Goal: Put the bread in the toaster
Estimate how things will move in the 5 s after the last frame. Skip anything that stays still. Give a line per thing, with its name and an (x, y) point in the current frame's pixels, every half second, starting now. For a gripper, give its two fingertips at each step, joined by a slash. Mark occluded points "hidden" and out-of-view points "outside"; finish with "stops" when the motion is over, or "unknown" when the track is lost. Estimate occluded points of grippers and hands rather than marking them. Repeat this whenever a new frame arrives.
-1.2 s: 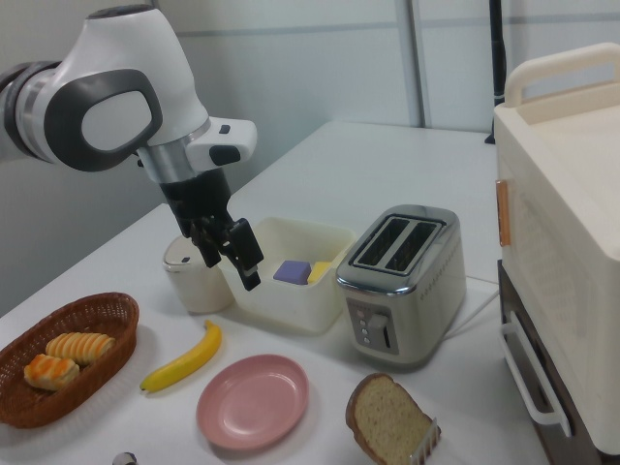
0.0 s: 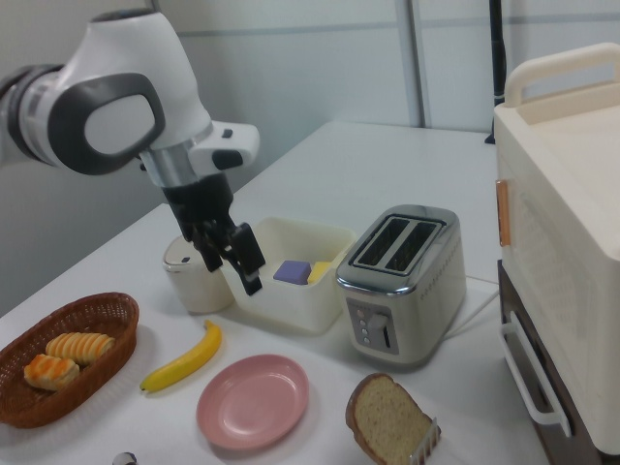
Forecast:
slice of bread: (392, 424) (392, 424) (392, 424) (392, 424) (392, 424) (391, 421) (392, 382) (393, 342) (394, 264) (378, 213) (347, 205)
gripper: (255, 289)/(219, 268) (310, 333)/(274, 313) (371, 379)/(334, 360) (379, 394)/(341, 376) (384, 410)/(350, 395) (371, 408)/(366, 406) (376, 394)/(371, 392) (380, 344)/(375, 341) (372, 244)/(367, 242) (355, 199)/(350, 198) (322, 198)/(317, 197)

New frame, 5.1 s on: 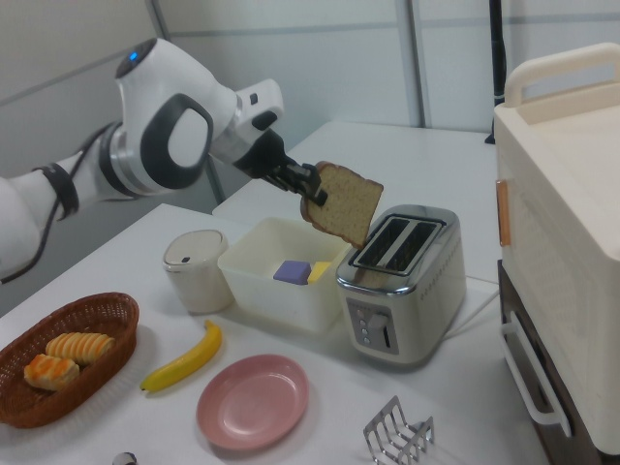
slice of bread: (342, 203) (351, 208) (359, 212) (363, 214) (367, 216) (373, 224) (380, 236) (385, 244) (383, 245) stops
gripper: (324, 200)/(319, 199) (337, 207)/(332, 207) (342, 210)/(337, 209) (348, 211)/(343, 210) (352, 213)/(347, 212) (348, 225)/(343, 223) (352, 229)/(339, 227) (359, 229)/(324, 222) (316, 261)/(284, 249) (241, 245)/(211, 226) (247, 259)/(215, 239)

